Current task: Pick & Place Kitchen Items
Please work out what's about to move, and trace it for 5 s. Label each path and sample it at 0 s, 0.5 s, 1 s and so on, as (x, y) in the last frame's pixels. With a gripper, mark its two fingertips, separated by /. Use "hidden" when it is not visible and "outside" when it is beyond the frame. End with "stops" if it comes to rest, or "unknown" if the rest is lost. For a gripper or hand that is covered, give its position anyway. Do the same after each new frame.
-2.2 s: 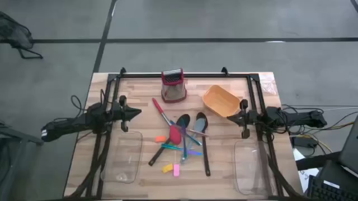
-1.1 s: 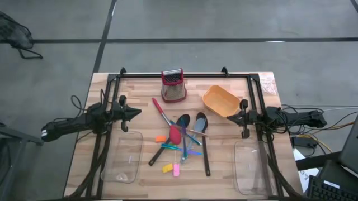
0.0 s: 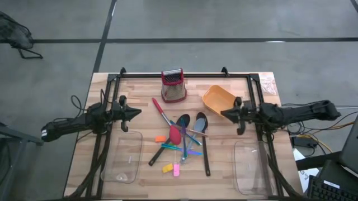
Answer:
copper knife: (194, 131) (194, 131) (194, 131) (194, 131) (194, 131) (194, 131) (194, 130) (194, 124) (203, 112) (214, 101) (220, 99)
robot's right gripper: (220, 113)/(220, 113) (200, 123)/(201, 118) (198, 135)/(200, 129) (199, 137)/(200, 132) (201, 136)/(202, 131) (201, 135)/(201, 133) (203, 134)/(203, 132) (207, 130)/(207, 128) (214, 122)/(215, 121) (224, 114)/(225, 112) (225, 108)/(226, 107)

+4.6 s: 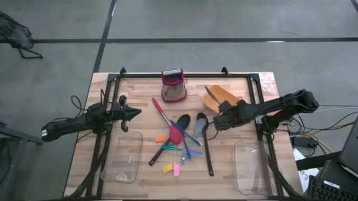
iridescent knife: (186, 133) (186, 133) (186, 133) (186, 133) (186, 133) (186, 133) (186, 133) (187, 133) (189, 134) (190, 130) (195, 119)
robot's right gripper: (225, 113)/(227, 111) (225, 107)/(227, 106) (226, 108)/(227, 107) (213, 110)/(214, 110) (193, 129)/(196, 125) (187, 138)/(190, 132) (188, 138)/(190, 133) (188, 138)/(190, 134) (189, 136)/(189, 135) (192, 132)/(193, 131) (200, 123)/(201, 121)

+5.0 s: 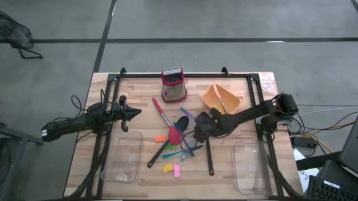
iridescent knife: (195, 119) (208, 101) (215, 98) (218, 97) stops
robot's right gripper: (200, 123)/(201, 121) (212, 107)/(213, 106) (220, 102)/(221, 101) (221, 102)/(222, 101) (219, 103)/(222, 101) (212, 103)/(216, 100) (196, 117)/(199, 113) (182, 138)/(185, 133) (182, 143)/(185, 137) (184, 142)/(185, 138) (186, 139)/(187, 138)

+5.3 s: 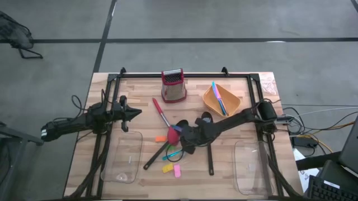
iridescent knife: (187, 133) (193, 118) (207, 104) (214, 97) (217, 96) (219, 95) (219, 96) stops
robot's right gripper: (189, 135)/(189, 134) (195, 122)/(196, 121) (207, 108)/(208, 107) (218, 99)/(219, 98) (220, 97)/(221, 97) (221, 98)/(222, 97) (221, 97)/(222, 97) (220, 98)/(222, 96) (210, 102)/(211, 101) (186, 128)/(187, 124) (175, 153)/(174, 146)

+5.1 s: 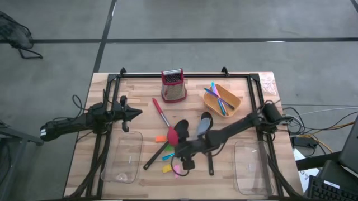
iridescent knife: (181, 151) (181, 151) (181, 151) (182, 146) (185, 135) (198, 107) (210, 94) (216, 95) (220, 96) stops
robot's right gripper: (175, 156)/(174, 149) (176, 159)/(176, 153) (177, 158)/(176, 154) (176, 154)/(176, 153) (178, 135)/(178, 133) (194, 102)/(195, 101) (206, 91)/(207, 90) (213, 91)/(214, 90) (215, 92)/(217, 91) (218, 93)/(218, 92) (209, 95)/(210, 94)

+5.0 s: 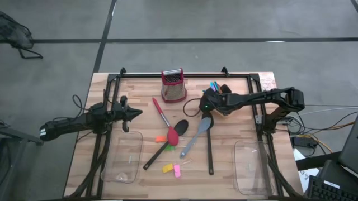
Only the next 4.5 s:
black slotted spoon: (209, 142) (209, 142) (209, 142) (209, 142) (209, 142) (209, 142) (209, 142) (209, 144) (210, 147) (210, 150)
robot's right gripper: (209, 95)/(210, 94) (190, 115)/(192, 110) (183, 131)/(185, 124) (198, 130)/(201, 126) (197, 141)/(199, 135) (197, 142)/(196, 136) (196, 140)/(194, 135) (194, 139)/(193, 136) (194, 137)/(193, 135) (194, 135)/(194, 133)

